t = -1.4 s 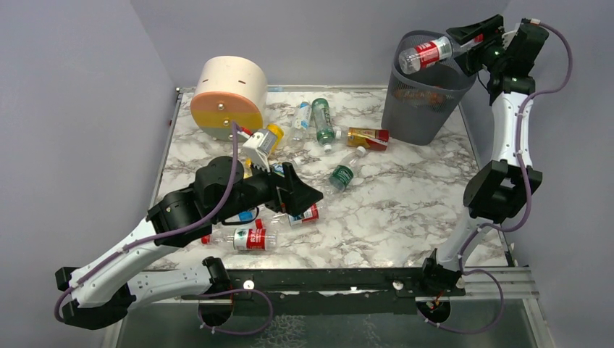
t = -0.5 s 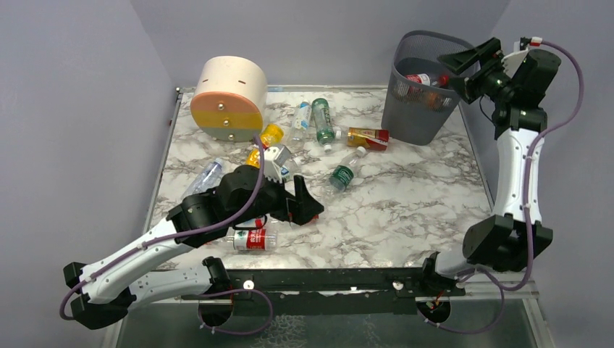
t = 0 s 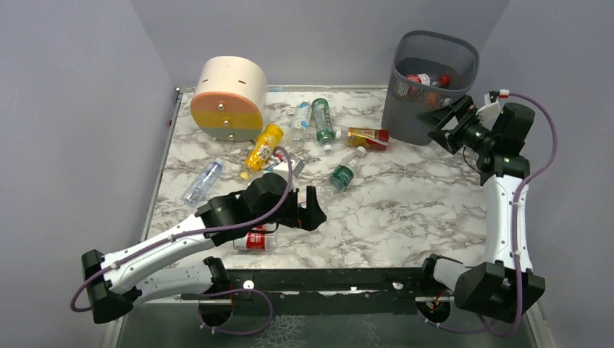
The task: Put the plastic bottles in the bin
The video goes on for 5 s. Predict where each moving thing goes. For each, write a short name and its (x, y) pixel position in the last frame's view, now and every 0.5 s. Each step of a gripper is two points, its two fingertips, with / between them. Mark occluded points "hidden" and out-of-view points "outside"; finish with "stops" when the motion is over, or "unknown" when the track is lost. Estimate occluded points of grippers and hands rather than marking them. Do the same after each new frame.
green-label clear bottle: (344, 172) (344, 172) (344, 172) (345, 172) (346, 170) (347, 170) (345, 171) (343, 173) (342, 173) (335, 169) (342, 139)
red-and-teal-label bottle: hidden hidden hidden (292, 217) (292, 225) (292, 232) stops
left gripper: (326, 218)/(312, 186) (338, 205)/(323, 179) (349, 191)/(334, 171) (357, 181)/(342, 167) (348, 190)/(336, 176) (340, 196)/(331, 182) (339, 198)/(329, 181) (338, 199)/(328, 180) (337, 200)/(326, 178) (326, 196)/(301, 172) (317, 200)/(285, 174)
right gripper: (416, 116)/(429, 135) (414, 125)/(426, 143) (411, 133)/(423, 152) (408, 140)/(420, 159) (404, 142)/(416, 160) (395, 144)/(408, 162) (366, 150)/(381, 166) (337, 156)/(354, 170) (338, 154)/(353, 166) (338, 144)/(354, 155) (350, 111)/(366, 124)

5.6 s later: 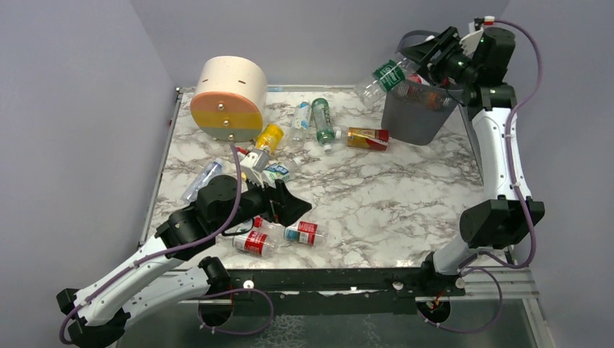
red-label clear bottle: (425, 81) (425, 81) (425, 81) (425, 81) (430, 94) (439, 128) (423, 98) (424, 86) stops
green-label clear bottle: (386, 79) (433, 58) (437, 62) (437, 120) (401, 176) (379, 208) (375, 207) (377, 207) (380, 206) hidden hidden
grey mesh bin: (427, 87) (427, 87) (427, 87) (428, 87) (440, 100) (451, 132) (435, 97) (426, 92) stops
left gripper: (312, 206)/(279, 179) (312, 210)/(282, 181) (314, 211)/(289, 182) (314, 211)/(289, 182) (328, 213)/(309, 181) (351, 227)/(343, 193) (364, 224)/(356, 190) (365, 224)/(362, 190) (372, 223)/(373, 191) (391, 228)/(395, 197) (400, 220)/(404, 188)
right gripper: (401, 51)/(415, 71) (454, 35)/(461, 60) (463, 30)/(470, 60) (463, 30)/(468, 57) (440, 87)/(450, 108) (430, 136)/(442, 152) (422, 95)/(436, 112) (426, 66)/(444, 85) (430, 56)/(453, 76) (422, 88)/(446, 104) (417, 105)/(439, 123)

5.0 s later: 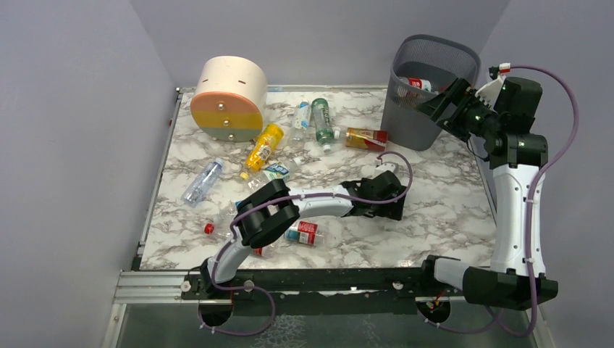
green-label clear bottle: hidden hidden (366, 189) (355, 188) (344, 187) (340, 185) (340, 182) (340, 177) (352, 139) (391, 85) (443, 49)
left gripper: (400, 219)/(405, 187) (388, 217)/(392, 192) (366, 226)/(369, 200) (352, 224)/(347, 203) (345, 223)/(335, 197) (342, 221)/(329, 194) (343, 218)/(326, 190) (343, 210)/(319, 181) (334, 205)/(302, 176) (324, 206)/(293, 178) (322, 207)/(295, 180)
right gripper: (416, 107)/(438, 124) (413, 116)/(435, 133) (407, 127)/(428, 143) (390, 136)/(409, 151) (351, 155)/(372, 166) (337, 164)/(360, 172) (333, 163)/(357, 172) (336, 156)/(358, 164) (358, 109)/(379, 121) (411, 51)/(428, 69) (474, 21)/(484, 45)

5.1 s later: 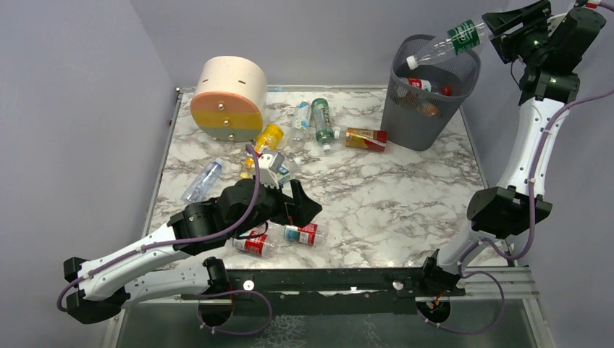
green-label clear bottle: (450, 44) (451, 83) (451, 83) hidden (451, 83) (451, 83) (451, 83) (451, 83) (451, 83) (451, 83) hidden
red-and-teal-label bottle: (292, 231) (292, 231) (292, 231) (292, 231) (292, 231) (292, 231) (293, 230) (295, 228) (300, 201) (317, 146) (387, 62)
left gripper: (321, 208)/(296, 180) (324, 209)/(300, 180) (328, 211)/(308, 181) (316, 206)/(288, 178) (300, 200)/(260, 175) (293, 201)/(255, 177) stops
right gripper: (483, 16)/(492, 41) (474, 28)/(484, 56) (467, 28)/(479, 55) (374, 99)/(401, 115) (319, 184)/(340, 188) (294, 201)/(306, 230) (290, 211)/(304, 237) (288, 215)/(305, 240) (297, 193)/(311, 220) (320, 143)/(328, 173) (377, 76)/(394, 92)

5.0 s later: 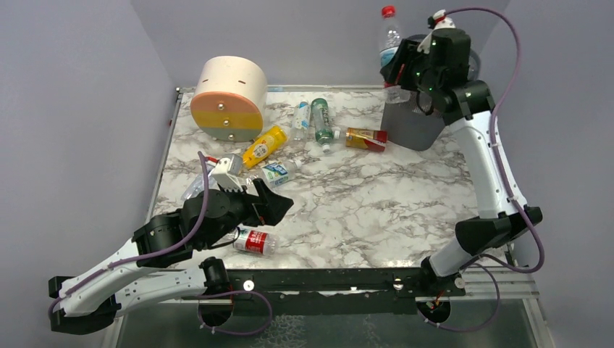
red-and-teal-label bottle: (392, 56) (425, 52) (419, 68) (430, 85) stops
red-label clear bottle: (242, 239) (242, 239) (242, 239) (242, 239) (242, 239) (242, 239) (242, 239) (243, 249) (241, 257) stops
blue-label clear bottle: hidden hidden hidden hidden hidden (243, 209) (243, 209) (246, 215) (252, 221) (259, 223) (272, 212)
left gripper: (294, 201)/(258, 178) (293, 203)/(259, 179) (293, 203)/(260, 179) (296, 206)/(272, 179) (297, 209)/(296, 171) (280, 201)/(280, 165) (279, 199)/(279, 164) (282, 199)/(284, 165) (283, 200)/(285, 168) (285, 198)/(287, 168) (294, 185)/(290, 153)
right gripper: (381, 71)/(399, 87) (419, 51)/(439, 67) (422, 46)/(443, 64) (416, 59)/(438, 77) (383, 102)/(407, 115) (377, 125)/(401, 136) (374, 136)/(399, 146) (374, 140)/(398, 150) (372, 145)/(397, 155) (369, 151)/(394, 161) (362, 163)/(386, 172)

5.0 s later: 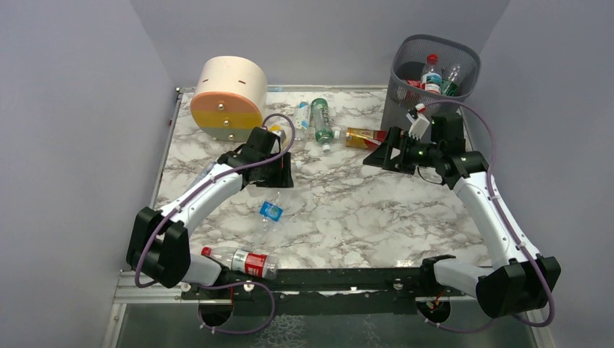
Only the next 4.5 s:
red-label clear bottle: (241, 261) (244, 249) (246, 243) stops
blue-label clear bottle: (271, 212) (291, 198) (310, 187) (317, 184) (324, 181) (335, 147) (392, 69) (427, 50) (421, 66) (412, 85)
left gripper: (293, 186)/(290, 155) (310, 166)/(293, 133) (322, 156)/(292, 125) (325, 153)/(289, 122) (325, 152)/(289, 118) (311, 141)/(274, 106) (301, 164)/(268, 129) (298, 176)/(267, 141) (298, 177)/(269, 143) (295, 181)/(266, 146)
right gripper: (363, 162)/(387, 170) (345, 186)/(370, 192) (315, 197)/(337, 205) (307, 188)/(328, 199) (308, 180)/(331, 190) (319, 145)/(341, 159) (382, 60)/(402, 78) (429, 26)/(448, 48) (429, 29)/(446, 50) (430, 35)/(448, 56)

